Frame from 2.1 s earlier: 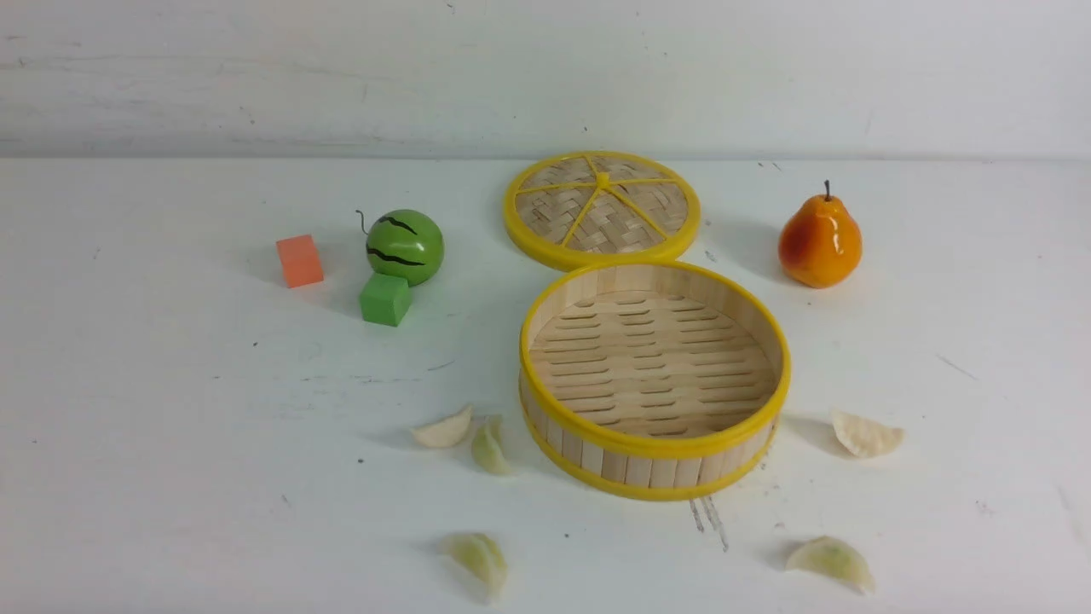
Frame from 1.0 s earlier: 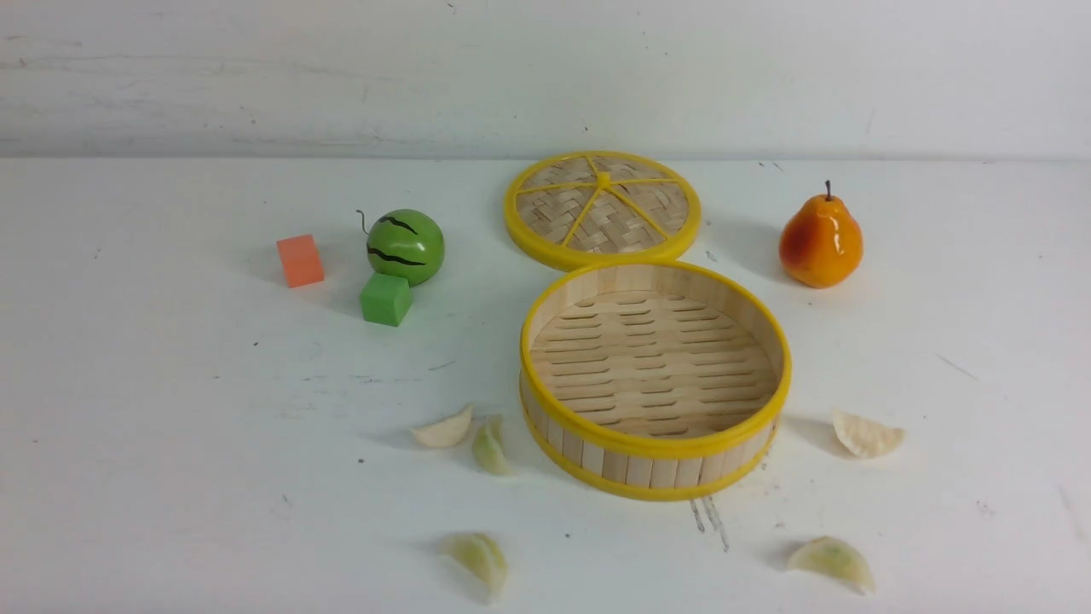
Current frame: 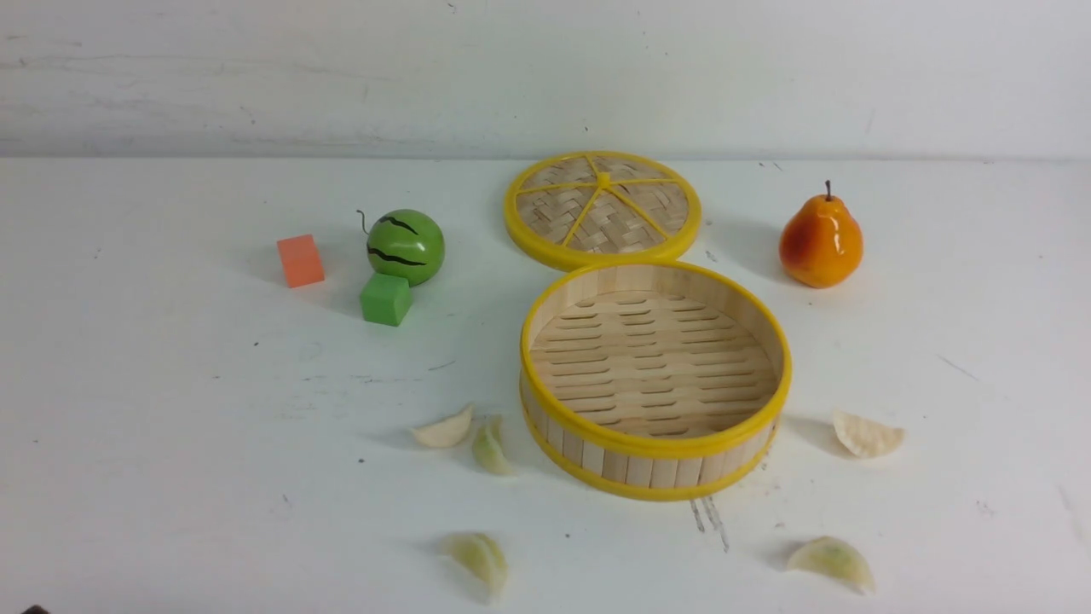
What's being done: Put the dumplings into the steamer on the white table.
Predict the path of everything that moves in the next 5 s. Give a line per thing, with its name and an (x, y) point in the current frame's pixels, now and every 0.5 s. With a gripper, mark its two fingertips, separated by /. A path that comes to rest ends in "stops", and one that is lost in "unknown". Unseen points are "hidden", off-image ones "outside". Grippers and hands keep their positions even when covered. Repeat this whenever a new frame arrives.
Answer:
white dumpling: (443, 430) (443, 430) (443, 430) (443, 430) (443, 430) (443, 430) (532, 382) (643, 322) (683, 314) (678, 334) (677, 334)
robot's left gripper: outside outside/(47, 583) (96, 529)/(97, 529) (186, 489)/(186, 489) (358, 397)/(400, 412) (412, 383)/(459, 422) (426, 432)/(445, 448) (648, 292)/(680, 300) (672, 331)/(701, 334) (634, 271)/(706, 280) (449, 188)/(525, 210)
robot's right gripper: outside outside outside (954, 456)/(955, 456) (913, 476)/(914, 475) (914, 467)/(916, 466) (917, 458)/(920, 456) (919, 481)/(923, 478) (1064, 557)/(1070, 553) outside (1071, 477)/(1080, 472)

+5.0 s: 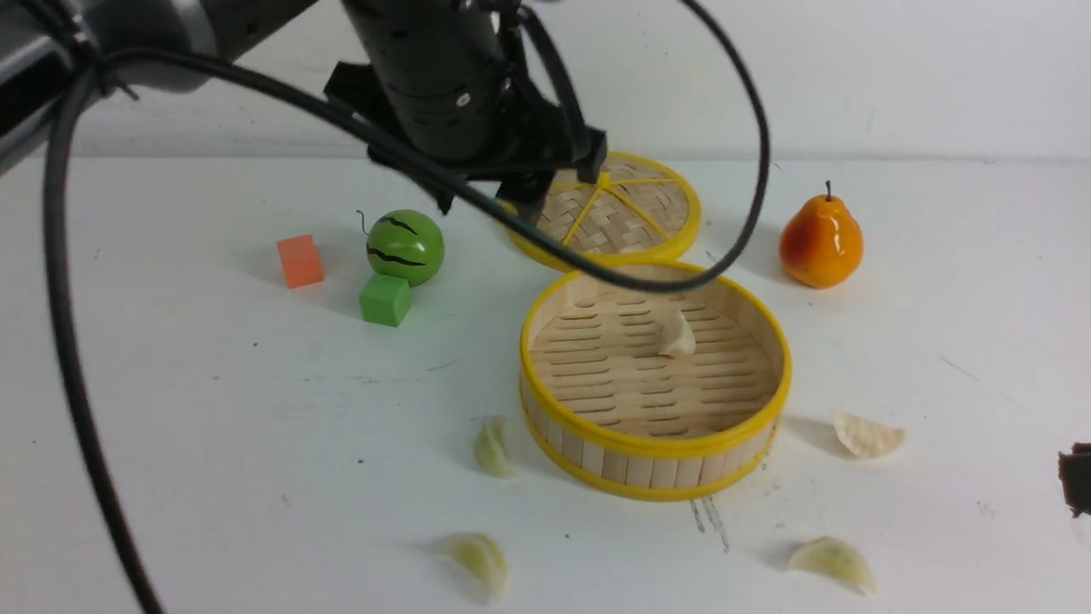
pale green dumpling: (491, 449) (490, 450) (489, 454) (469, 420) (605, 298) (626, 338) stops
pale green dumpling: (477, 561) (477, 561) (477, 561) (477, 561) (477, 561) (477, 561) (477, 561) (477, 561) (478, 561) (473, 566) (499, 466)
robot's left gripper: (449, 188)/(525, 210) (403, 414)/(469, 413) (451, 455)/(505, 454) (463, 428)/(486, 429) (598, 297)/(622, 297) (614, 342)/(639, 345) (577, 230)/(656, 240) (403, 310)/(483, 335) (410, 556)/(489, 554) (445, 569)/(508, 564) (476, 487)/(503, 489)

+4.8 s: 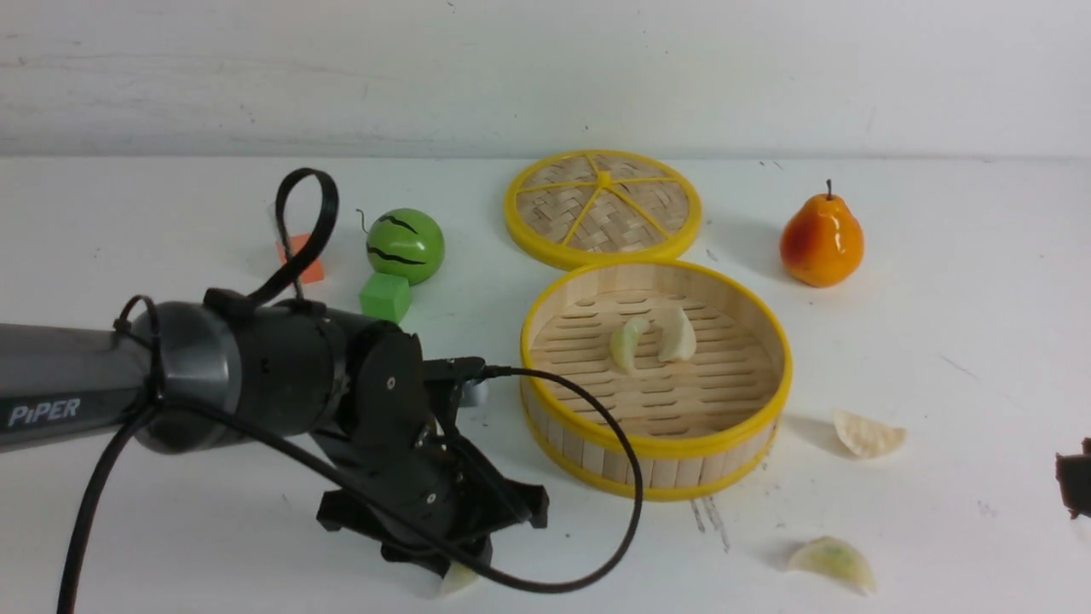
pale green dumpling: (460, 568) (557, 312) (586, 343) stops
pale green dumpling: (832, 561) (832, 561) (832, 561) (832, 562) (833, 562) (834, 563) (768, 512) (702, 462) (636, 411) stops
robot's left gripper: (455, 564)/(482, 564) (556, 312)/(583, 314) (583, 343)/(605, 347) (546, 278)/(593, 288) (458, 117)/(458, 117) (264, 471)/(264, 471) (161, 600)/(161, 600) (171, 581)/(171, 581) (163, 594)/(163, 594) stops
robot's right gripper: (1065, 478)/(1089, 466) (1065, 477)/(1089, 465) (1065, 483)/(1089, 470) (1057, 510)/(1068, 503) (947, 519)/(948, 519) (837, 532)/(853, 513) (811, 566)/(833, 533) (710, 397)/(732, 380) (616, 406)/(639, 396) (656, 364)/(718, 329) (851, 415)/(899, 383)

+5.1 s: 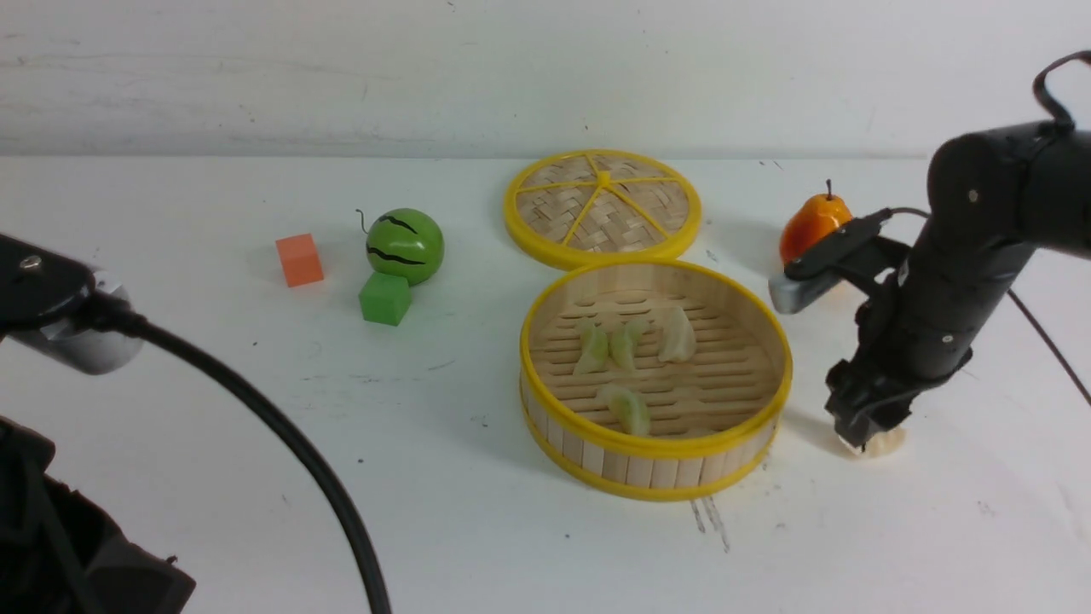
white dumpling: (868, 435) (880, 441) (798, 354) (708, 391) (685, 400) stops
robot's left gripper: (160, 598)/(161, 599) (159, 598)/(161, 599) (161, 569)/(165, 572) (91, 589)/(97, 593) outside outside outside stops
robot's right gripper: (845, 433)/(886, 397) (836, 449)/(867, 422) (798, 335)/(829, 316) (655, 399)/(685, 383) (667, 296)/(718, 276) (812, 224)/(813, 224) (1049, 305)/(1050, 304) (1076, 329)/(1078, 328) (1087, 470)/(1087, 469) outside outside

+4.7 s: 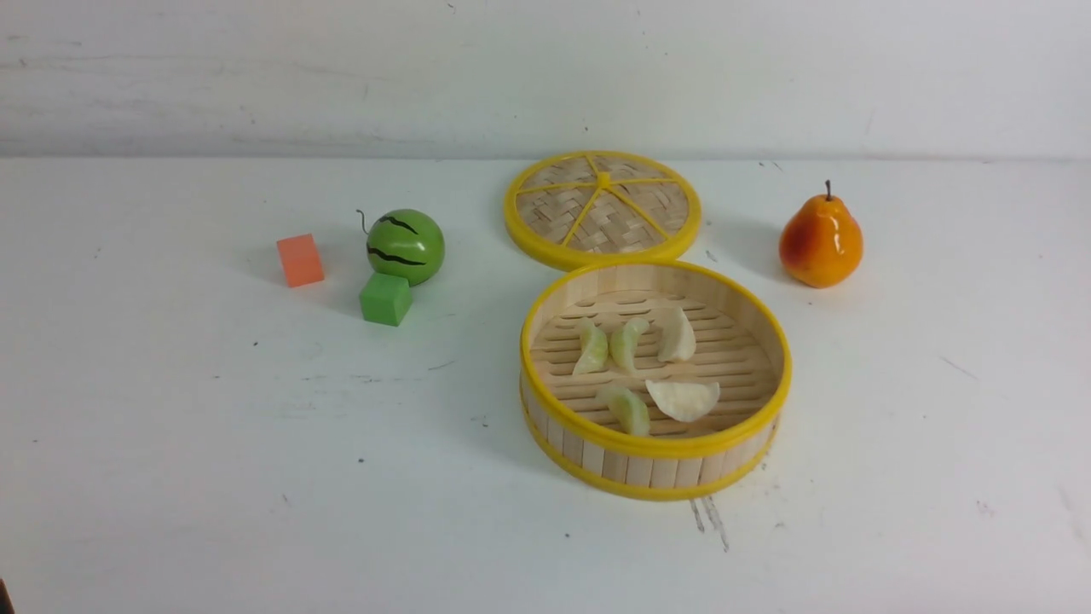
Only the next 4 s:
robot's left gripper: outside outside outside (34, 522)/(35, 523) outside outside outside stops

